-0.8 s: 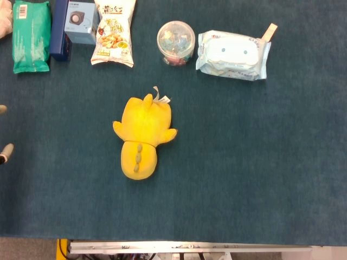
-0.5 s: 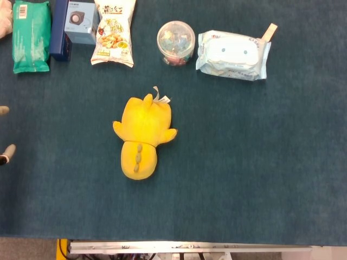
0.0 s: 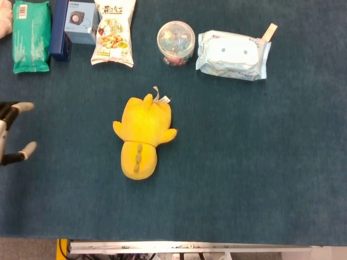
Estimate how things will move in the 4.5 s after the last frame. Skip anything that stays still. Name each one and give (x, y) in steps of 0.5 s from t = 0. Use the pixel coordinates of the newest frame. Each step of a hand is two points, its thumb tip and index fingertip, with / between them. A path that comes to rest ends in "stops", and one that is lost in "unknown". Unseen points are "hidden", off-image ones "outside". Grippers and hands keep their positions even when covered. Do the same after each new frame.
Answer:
five-fingered robot hand: (35, 143)/(33, 106) (93, 146)/(94, 100) (133, 144)/(140, 95) (164, 140)/(174, 91) (175, 132)/(181, 87) (170, 123)/(174, 80) (170, 122)/(173, 79) (178, 125)/(181, 82) (161, 115)/(160, 73) (141, 112)/(138, 66)

